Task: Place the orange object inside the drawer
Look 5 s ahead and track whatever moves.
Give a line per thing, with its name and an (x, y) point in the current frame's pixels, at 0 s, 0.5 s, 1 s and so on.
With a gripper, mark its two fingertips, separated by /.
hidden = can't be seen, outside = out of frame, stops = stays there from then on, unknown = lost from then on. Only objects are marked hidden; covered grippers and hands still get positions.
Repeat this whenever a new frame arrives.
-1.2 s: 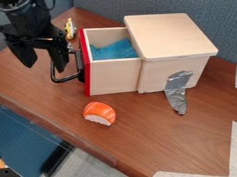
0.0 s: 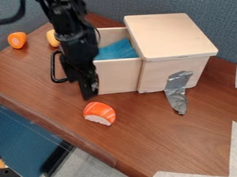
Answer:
orange salmon sushi toy: (99, 114) (99, 114) (99, 114) (99, 114) (99, 115) (99, 115) (104, 103) (117, 72) (114, 54) (106, 41) (102, 45)
black robot gripper: (89, 99)/(72, 81) (95, 107)/(87, 90) (99, 115)/(96, 97) (99, 122)/(97, 103) (98, 128)/(97, 109) (100, 129)/(98, 112) (108, 116)/(103, 102) (123, 82)/(115, 71) (121, 63)/(112, 52) (114, 49)/(105, 40) (109, 52)/(99, 41)

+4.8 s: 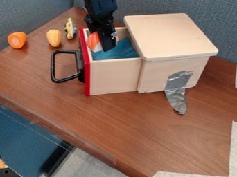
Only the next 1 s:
orange salmon sushi toy: (102, 41) (103, 50) (103, 53)
black robot gripper: (109, 50)/(101, 40) (109, 55)/(96, 43) (89, 47)/(75, 35)

